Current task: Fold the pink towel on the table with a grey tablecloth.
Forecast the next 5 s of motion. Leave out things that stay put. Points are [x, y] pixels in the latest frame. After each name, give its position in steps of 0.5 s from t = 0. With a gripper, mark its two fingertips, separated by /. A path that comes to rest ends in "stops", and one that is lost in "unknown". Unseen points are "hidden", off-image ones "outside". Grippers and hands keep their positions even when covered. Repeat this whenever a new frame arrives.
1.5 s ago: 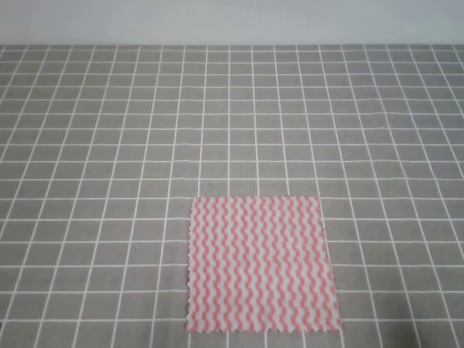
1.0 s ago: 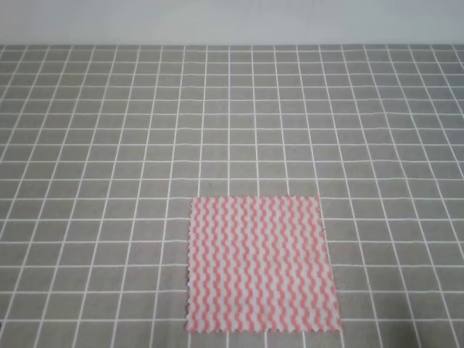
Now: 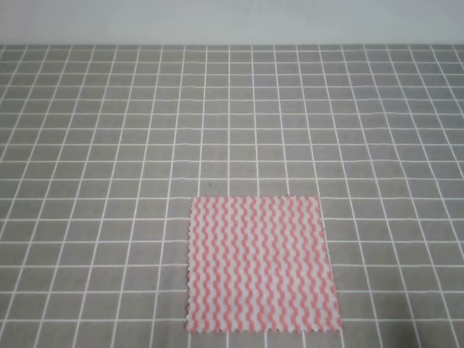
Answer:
left gripper: outside outside outside [16, 262]/[9, 326] [84, 249]/[75, 290] [125, 250]/[119, 285] [159, 254]/[156, 288] [180, 257]/[179, 290] [181, 259]/[181, 291] stops
right gripper: outside outside outside outside [444, 279]/[442, 294] [406, 283]/[403, 300] [358, 288]/[354, 307] [327, 290]/[323, 312] [322, 289]/[319, 313] [318, 291]/[316, 318] [319, 293]/[320, 320]

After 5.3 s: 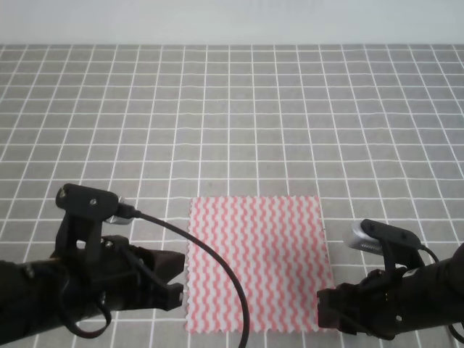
pink zigzag towel: [261, 264] [261, 264] [261, 264] [259, 259] [257, 253] [254, 248] [254, 248] [254, 247] [254, 247] [254, 247] [257, 240]
left gripper: [183, 262]/[182, 295] [187, 265]/[183, 300] [190, 268]/[184, 305] [196, 276]/[196, 316] [202, 285]/[207, 326] [207, 294]/[219, 336] [204, 296]/[216, 332] [201, 297]/[213, 327] [198, 299]/[210, 322] [203, 301]/[208, 310] [205, 266]/[207, 273]
right gripper: [318, 294]/[320, 323] [318, 297]/[323, 323] [318, 299]/[327, 323] [310, 273]/[318, 295] [302, 247]/[310, 267] [294, 221]/[301, 239] [294, 221]/[301, 239] [294, 221]/[301, 239] [294, 221]/[301, 239] [294, 221]/[301, 239] [296, 216]/[305, 233]

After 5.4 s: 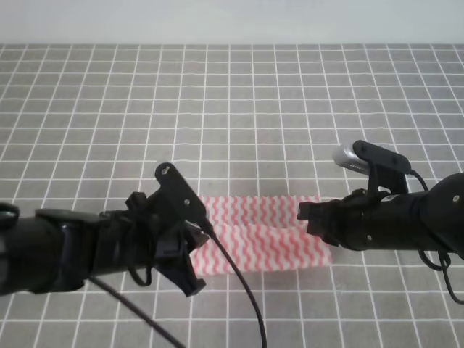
left gripper: [207, 233]/[206, 239] [208, 227]/[208, 233] [209, 219]/[209, 225] [209, 212]/[210, 218] [210, 213]/[210, 218] [210, 213]/[211, 219] [211, 213]/[211, 220] [207, 204]/[209, 235] [217, 182]/[217, 221] [221, 191]/[224, 226] [220, 200]/[232, 228]
right gripper: [299, 212]/[308, 228] [302, 204]/[311, 221] [302, 194]/[311, 213] [302, 186]/[311, 206] [301, 187]/[311, 207] [301, 188]/[312, 207] [300, 189]/[312, 208] [300, 188]/[312, 208] [303, 182]/[315, 200] [301, 174]/[310, 191] [289, 179]/[300, 197]

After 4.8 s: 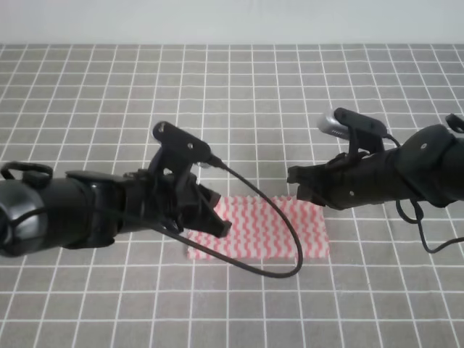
left gripper: [220, 196]/[230, 227] [220, 204]/[234, 230] [210, 167]/[226, 197] [212, 188]/[219, 209] [214, 208]/[212, 220] [219, 218]/[217, 233] [220, 228]/[217, 246] [222, 215]/[218, 233] [225, 206]/[221, 224] [218, 202]/[213, 223] [214, 210]/[209, 232]
right gripper: [289, 175]/[298, 194] [290, 183]/[303, 201] [294, 177]/[307, 194] [302, 179]/[314, 200] [310, 182]/[321, 206] [312, 183]/[321, 209] [312, 183]/[321, 209] [312, 184]/[319, 209] [312, 183]/[318, 208] [311, 185]/[317, 211] [309, 191]/[316, 218]

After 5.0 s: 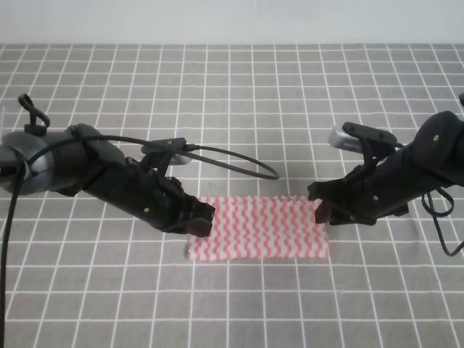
pink zigzag towel: [258, 227] [258, 227] [258, 227] [258, 227] [249, 226] [239, 225] [227, 225] [225, 225] stops
left gripper: [214, 210]/[209, 232] [214, 210]/[209, 232] [214, 210]/[209, 232] [214, 210]/[209, 232] [214, 210]/[209, 232] [213, 208]/[208, 230] [208, 200]/[202, 219] [197, 195]/[192, 215] [199, 203]/[192, 224] stops
right gripper: [309, 191]/[316, 218] [306, 193]/[312, 220] [304, 195]/[309, 225] [304, 194]/[313, 225] [284, 175]/[287, 208] [260, 162]/[258, 195] [227, 170]/[228, 199] [223, 169]/[223, 198] [218, 168]/[219, 197] [212, 171]/[213, 199] [208, 177]/[210, 205]

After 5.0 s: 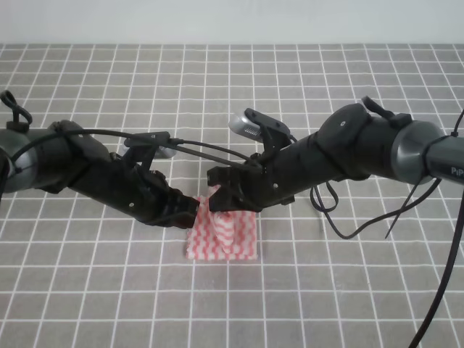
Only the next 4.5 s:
left gripper: [199, 203]/[192, 224] [199, 203]/[193, 224] [194, 191]/[188, 211] [193, 191]/[187, 211] [204, 215]/[194, 236] [204, 208]/[196, 229] [204, 215]/[194, 234] [157, 118]/[161, 145] [59, 199]/[55, 287] [12, 256]/[5, 311]
right gripper: [208, 177]/[210, 205] [207, 176]/[207, 206] [210, 180]/[208, 210] [222, 193]/[228, 224] [230, 201]/[243, 231] [230, 196]/[242, 223] [231, 179]/[244, 200] [258, 154]/[269, 175] [341, 179]/[363, 207] outside

